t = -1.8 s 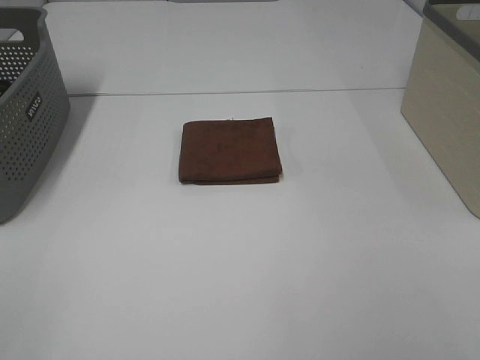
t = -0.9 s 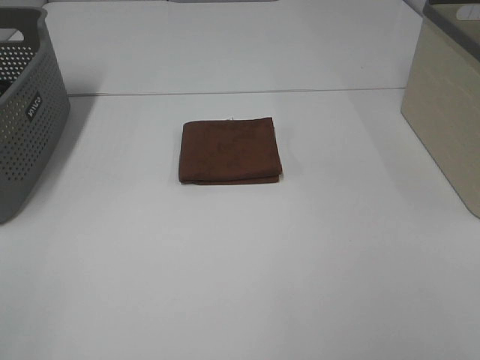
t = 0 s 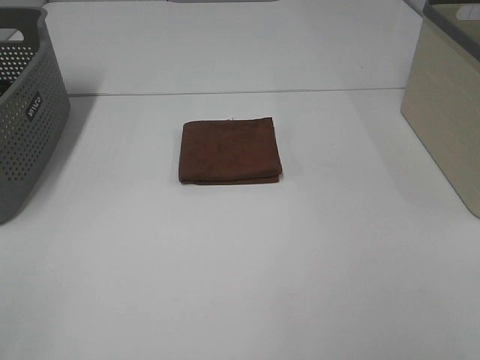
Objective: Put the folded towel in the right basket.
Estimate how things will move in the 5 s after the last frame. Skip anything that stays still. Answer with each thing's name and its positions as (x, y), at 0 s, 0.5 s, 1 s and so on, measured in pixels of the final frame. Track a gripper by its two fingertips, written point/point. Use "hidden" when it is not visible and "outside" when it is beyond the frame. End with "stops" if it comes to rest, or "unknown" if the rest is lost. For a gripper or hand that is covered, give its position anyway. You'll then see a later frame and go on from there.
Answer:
black robot gripper: outside outside outside outside outside outside outside outside outside (355, 37)/(401, 38) (324, 72)/(365, 76)

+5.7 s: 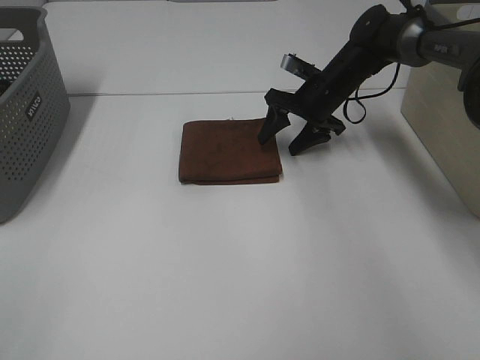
folded brown towel: (229, 151) (230, 151) (231, 148) (283, 78) (359, 3) (449, 3) hidden hidden hidden hidden hidden
black robot gripper: (262, 142)/(293, 153) (254, 142)/(278, 149) (259, 142)/(269, 139) (265, 82)/(271, 78) outside outside outside outside outside outside outside

